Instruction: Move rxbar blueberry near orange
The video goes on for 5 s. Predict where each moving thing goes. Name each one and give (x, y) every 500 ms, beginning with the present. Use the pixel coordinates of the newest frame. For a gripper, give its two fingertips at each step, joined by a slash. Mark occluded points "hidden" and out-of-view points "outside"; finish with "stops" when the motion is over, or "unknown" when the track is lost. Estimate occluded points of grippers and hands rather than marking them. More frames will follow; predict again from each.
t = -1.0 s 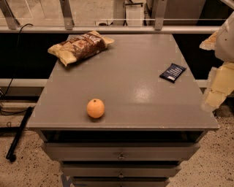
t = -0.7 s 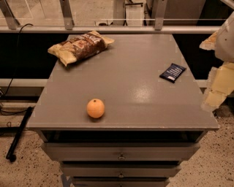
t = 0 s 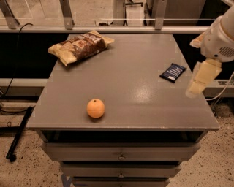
dark blue rxbar blueberry bar: (173, 73) (173, 73) (173, 73) (172, 72) (171, 70) (164, 79) (158, 87) (149, 98) (133, 111) (128, 114) (127, 115)
robot gripper with cream fingers: (190, 95)/(191, 44) (174, 86)/(182, 48) (168, 85)/(178, 53) (164, 80)/(171, 62) (164, 74)/(166, 66) (158, 81)/(159, 74) (153, 88)/(152, 81) (144, 95)/(142, 90) (129, 104)/(127, 100) (125, 105)/(123, 101) (124, 110)/(121, 94)

